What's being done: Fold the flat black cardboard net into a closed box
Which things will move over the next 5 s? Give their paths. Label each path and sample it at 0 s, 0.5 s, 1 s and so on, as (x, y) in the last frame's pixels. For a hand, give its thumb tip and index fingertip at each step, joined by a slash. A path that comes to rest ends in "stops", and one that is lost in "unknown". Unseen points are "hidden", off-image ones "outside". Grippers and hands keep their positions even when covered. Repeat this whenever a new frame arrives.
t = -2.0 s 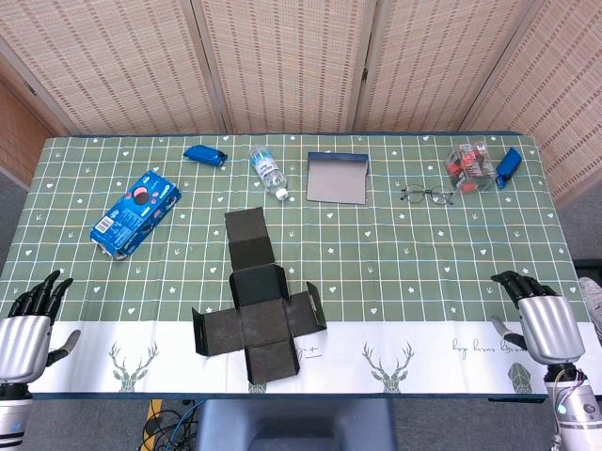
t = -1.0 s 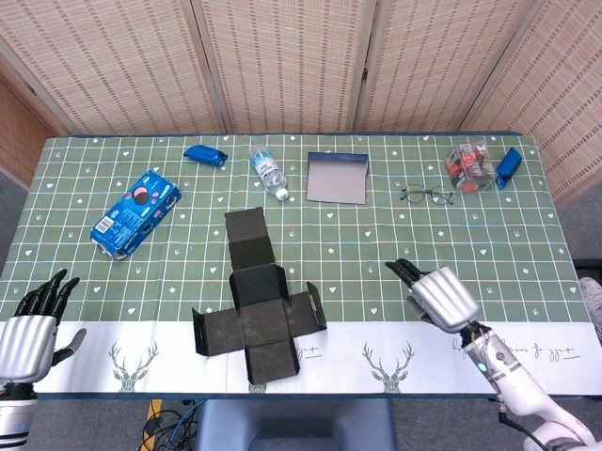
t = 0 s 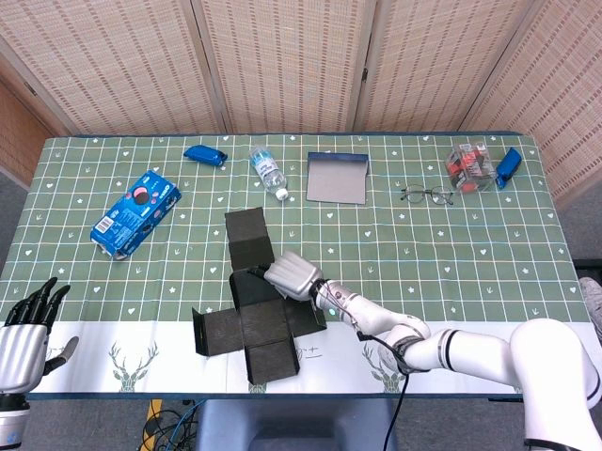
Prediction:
black cardboard box net: (261, 303) (279, 293) (302, 288) (302, 288) (302, 288) (302, 288) (293, 280) (291, 280) (291, 280) (291, 280) (299, 288)
left robot hand: (76, 338)/(69, 287) (83, 336)/(76, 286) (100, 328)/(99, 277) (102, 328)/(102, 277) (103, 329)/(103, 278) (97, 331)/(95, 280) (97, 330)/(95, 279) (95, 330)/(93, 280) (101, 331)/(100, 280) (102, 334)/(101, 283) (109, 332)/(109, 281)
right robot hand: (279, 292)/(250, 270) (315, 290)/(289, 264) (344, 290)/(321, 263) (336, 328)/(296, 287) (311, 348)/(270, 313) (271, 350)/(241, 328) (234, 329)/(207, 306) (261, 315)/(223, 280) (329, 300)/(298, 261) (329, 313)/(305, 284) (343, 313)/(321, 281)

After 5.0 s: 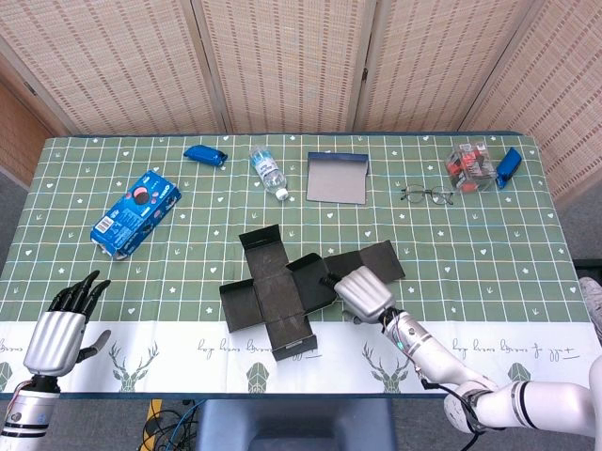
black cardboard box net: (299, 288) (299, 288) (299, 288) (298, 289) (298, 289) (299, 291) (300, 291) (302, 292) (301, 297) (296, 305) (291, 309)
left robot hand: (109, 332)/(109, 281) (109, 332)/(109, 282) (109, 332)/(109, 281) (107, 329)/(108, 280) (150, 308)/(161, 279) (191, 309)/(217, 268) (215, 311)/(243, 273) (229, 314)/(259, 271) (242, 318)/(263, 265) (253, 323)/(257, 263) (257, 333)/(262, 270)
right robot hand: (343, 313)/(321, 281) (365, 303)/(338, 251) (354, 301)/(328, 251) (344, 298)/(324, 253) (343, 300)/(324, 255) (343, 302)/(325, 256) (343, 301)/(325, 256) (342, 301)/(324, 257) (337, 304)/(316, 260) (328, 309)/(300, 270) (313, 311)/(284, 279)

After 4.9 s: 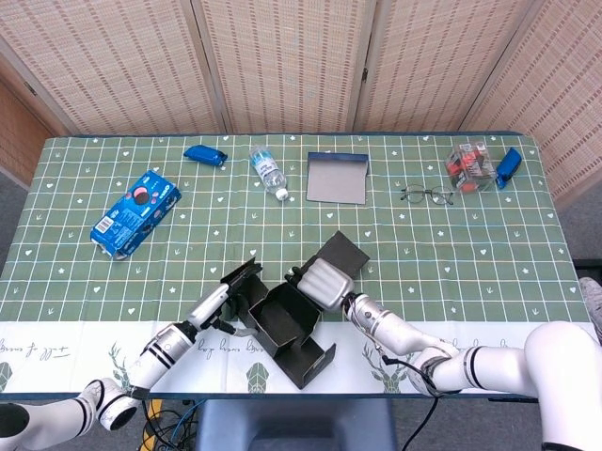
black cardboard box net: (292, 309) (287, 309) (283, 306) (283, 303) (280, 300) (282, 304) (278, 300) (268, 284) (245, 264) (235, 252) (239, 254)
left robot hand: (258, 331)/(262, 268) (255, 343)/(266, 281) (258, 344)/(270, 283) (261, 342)/(274, 284) (261, 339)/(273, 283) (263, 346)/(262, 297) (261, 341)/(257, 292) (249, 328)/(243, 279) (227, 309)/(218, 261) (216, 297)/(206, 249) (219, 298)/(209, 250)
right robot hand: (316, 310)/(287, 277) (303, 314)/(272, 287) (301, 314)/(271, 285) (300, 311)/(271, 282) (297, 309)/(268, 280) (301, 306)/(260, 271) (307, 300)/(264, 265) (324, 288)/(285, 248) (343, 280)/(314, 234) (339, 285)/(315, 236) (311, 294)/(283, 247)

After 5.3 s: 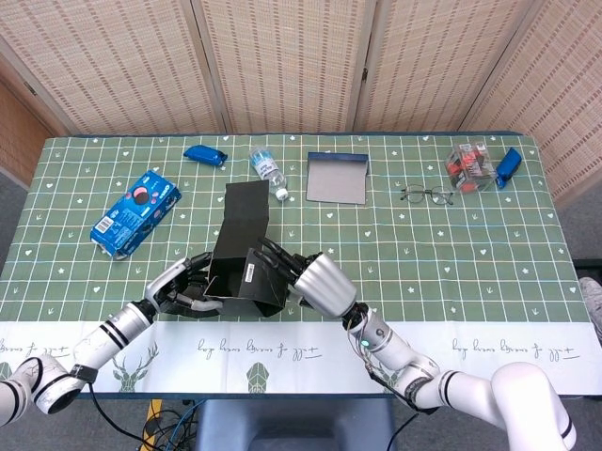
black cardboard box net: (241, 260) (240, 265) (248, 277) (252, 288) (255, 286) (256, 285) (261, 284) (267, 279) (272, 273) (272, 273) (250, 274)
left robot hand: (222, 304)/(213, 256) (226, 312)/(218, 263) (233, 323)/(228, 274) (236, 332)/(235, 283) (239, 331)/(239, 281) (240, 331)/(241, 281) (242, 329)/(245, 280) (241, 326)/(247, 277) (232, 318)/(236, 265) (210, 310)/(211, 251) (196, 309)/(191, 249)
right robot hand: (289, 296)/(254, 252) (284, 300)/(248, 263) (281, 315)/(250, 287) (280, 325)/(250, 302) (277, 324)/(254, 309) (275, 326)/(254, 314) (276, 332)/(260, 321) (283, 328)/(265, 312) (311, 315)/(280, 288) (341, 310)/(305, 274) (321, 301)/(284, 265)

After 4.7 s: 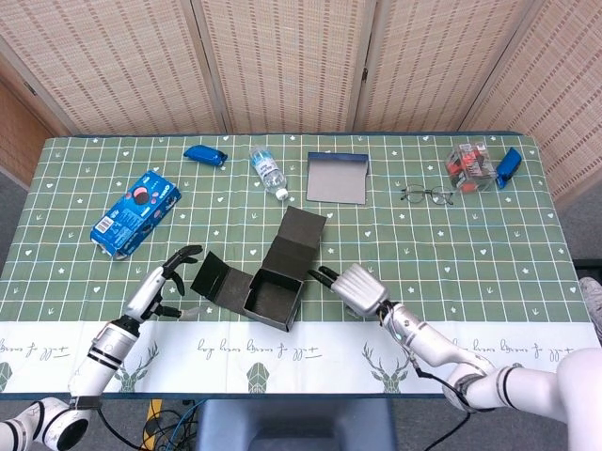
black cardboard box net: (272, 273) (235, 274) (235, 274) (235, 273) (239, 266) (259, 242) (260, 247) (258, 259) (257, 266) (257, 272) (257, 277)
left robot hand: (201, 309)/(201, 248) (192, 309)/(184, 249) (195, 311)/(187, 249) (186, 311)/(177, 249) (171, 303)/(154, 243) (166, 296)/(139, 232) (183, 299)/(163, 222) (197, 305)/(179, 228) (216, 311)/(212, 243) (232, 315)/(244, 265) (238, 319)/(258, 286)
right robot hand: (345, 309)/(309, 272) (306, 296)/(268, 260) (304, 318)/(291, 257) (274, 321)/(268, 264) (267, 312)/(273, 261) (283, 299)/(305, 248) (282, 307)/(308, 255) (274, 317)/(297, 265) (271, 325)/(287, 272) (270, 330)/(281, 276) (270, 332)/(280, 280)

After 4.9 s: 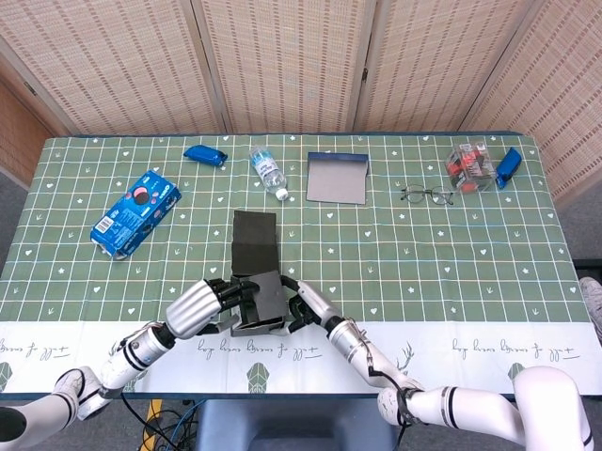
left robot hand: (239, 318)/(259, 287) (234, 325)/(255, 285) (228, 320)/(245, 275) (229, 322)/(249, 281) (230, 329)/(248, 296) (231, 335)/(246, 305) (227, 329)/(252, 288) (214, 319)/(227, 265) (207, 315)/(209, 253) (204, 328)/(200, 263) (220, 342)/(214, 277)
right robot hand: (270, 332)/(279, 279) (270, 335)/(282, 284) (277, 330)/(288, 277) (274, 331)/(284, 277) (268, 334)/(275, 280) (267, 338)/(275, 283) (272, 330)/(281, 276) (270, 337)/(278, 282) (275, 345)/(276, 285) (299, 326)/(296, 257) (321, 311)/(323, 235)

